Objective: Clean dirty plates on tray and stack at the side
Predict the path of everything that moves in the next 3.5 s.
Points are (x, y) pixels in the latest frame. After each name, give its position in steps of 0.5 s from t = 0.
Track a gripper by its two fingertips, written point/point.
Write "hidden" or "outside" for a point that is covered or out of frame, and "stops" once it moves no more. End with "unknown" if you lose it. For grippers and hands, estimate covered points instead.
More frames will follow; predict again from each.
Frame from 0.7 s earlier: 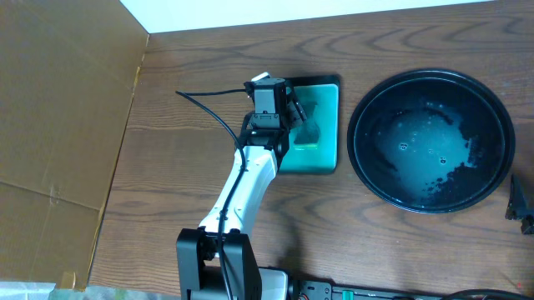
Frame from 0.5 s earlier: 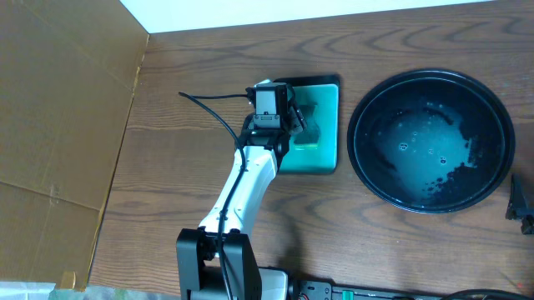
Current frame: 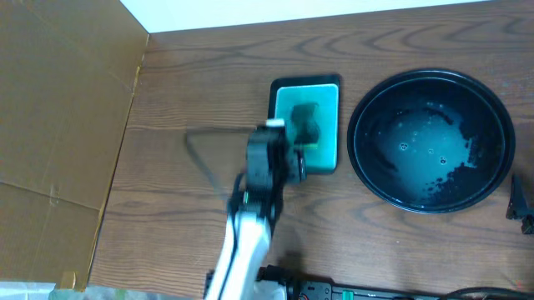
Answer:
left gripper: (254, 139)/(287, 131) (248, 160)/(282, 152) (246, 173)/(281, 166) (250, 170)/(286, 166) stops

